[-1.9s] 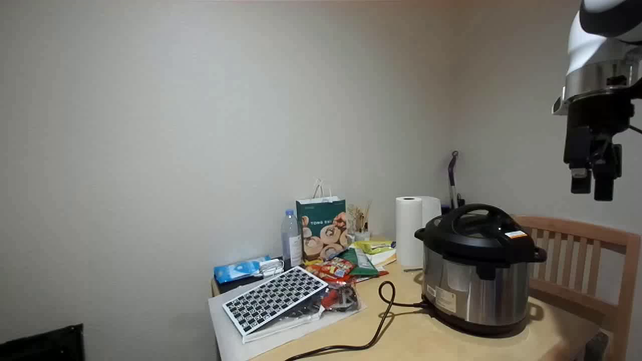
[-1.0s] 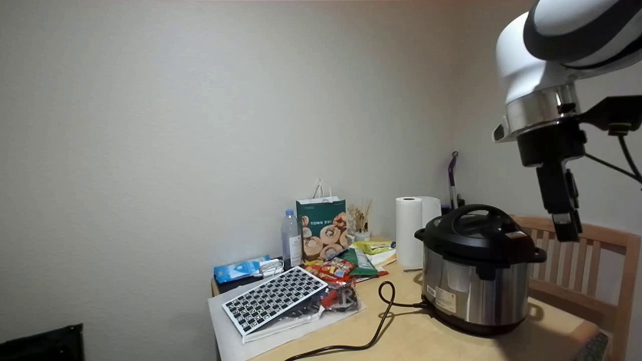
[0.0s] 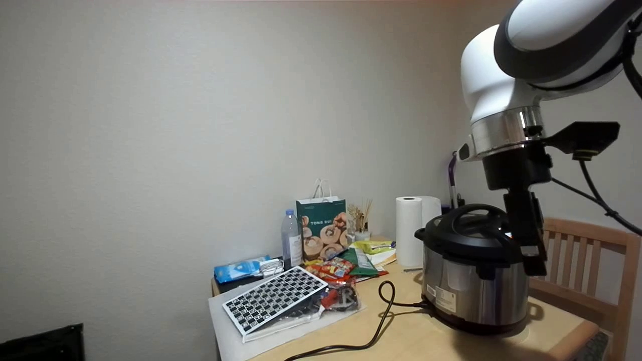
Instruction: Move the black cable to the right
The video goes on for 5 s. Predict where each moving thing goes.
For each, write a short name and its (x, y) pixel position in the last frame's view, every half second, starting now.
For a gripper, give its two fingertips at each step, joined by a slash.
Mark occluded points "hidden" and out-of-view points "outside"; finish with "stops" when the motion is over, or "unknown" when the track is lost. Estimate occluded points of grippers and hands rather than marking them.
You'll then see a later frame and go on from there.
gripper: (541, 261)/(538, 275) (490, 303)/(494, 334) (475, 305)/(476, 336) (380, 332)/outside (363, 335)/outside (344, 324)/outside (315, 331)/outside (308, 334)/outside (304, 337)/outside outside outside

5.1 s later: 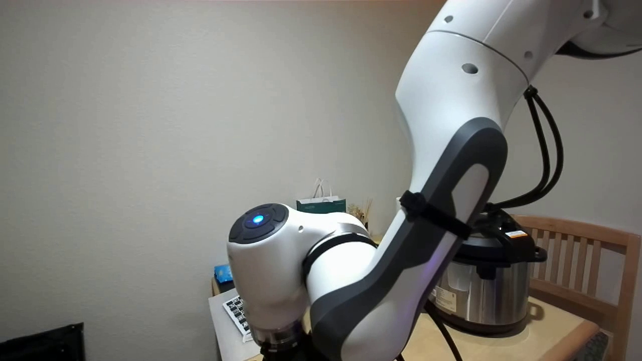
black power cable: hidden (365, 331) (365, 331) (365, 331) (365, 331) (365, 331) (365, 331) (365, 331) (365, 331) (368, 329) (378, 323)
gripper: outside outside outside outside outside outside outside outside outside outside (357, 334)/(352, 338)

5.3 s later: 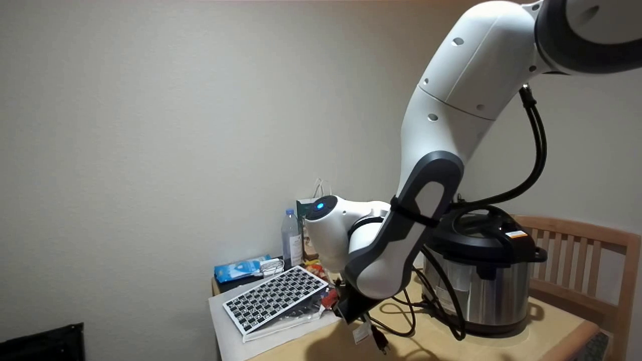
black power cable: (386, 319) (392, 312) (411, 301) (414, 303) (413, 304) (410, 305) (407, 306) (403, 308) (401, 306) stops
gripper: (367, 316)/(362, 319) (383, 304)/(378, 307) (418, 271)/(414, 274) (416, 277)/(412, 281) (429, 285)/(425, 288) (428, 287)/(424, 290) (429, 308)/(421, 313) (431, 301)/(412, 311) (417, 287)/(393, 295) (417, 281)/(391, 289) (410, 279)/(383, 288)

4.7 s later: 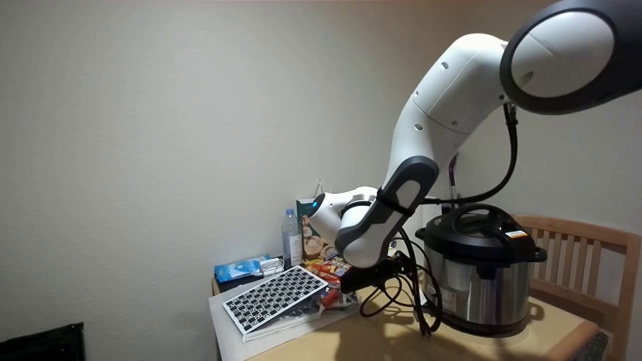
black power cable: (397, 304) (397, 304) (397, 304) (397, 304) (397, 304) (398, 303) (400, 304) (402, 306) (404, 308) (405, 305) (408, 297)
gripper: (412, 279)/(386, 288) (406, 289)/(379, 293) (398, 301)/(372, 300) (382, 298)/(359, 291) (387, 287)/(366, 279) (392, 290)/(372, 282) (398, 296)/(378, 289) (397, 300)/(381, 297) (398, 301)/(390, 300) (399, 295)/(397, 295) (412, 283)/(410, 284)

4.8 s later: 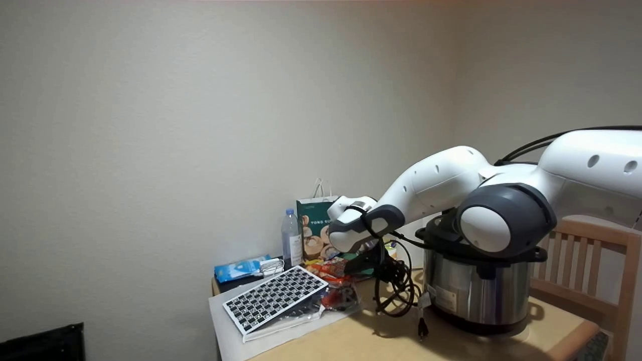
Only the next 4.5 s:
black power cable: (405, 300) (413, 292) (412, 293) (411, 294) (417, 303) (420, 310) (418, 309) stops
gripper: (406, 289)/(403, 289) (420, 280)/(418, 281) (424, 275)/(420, 279) (423, 259)/(410, 269) (433, 266)/(413, 280) (429, 277)/(408, 293) (419, 285)/(395, 302) (412, 280)/(386, 298) (405, 267)/(377, 282) (389, 260)/(361, 273)

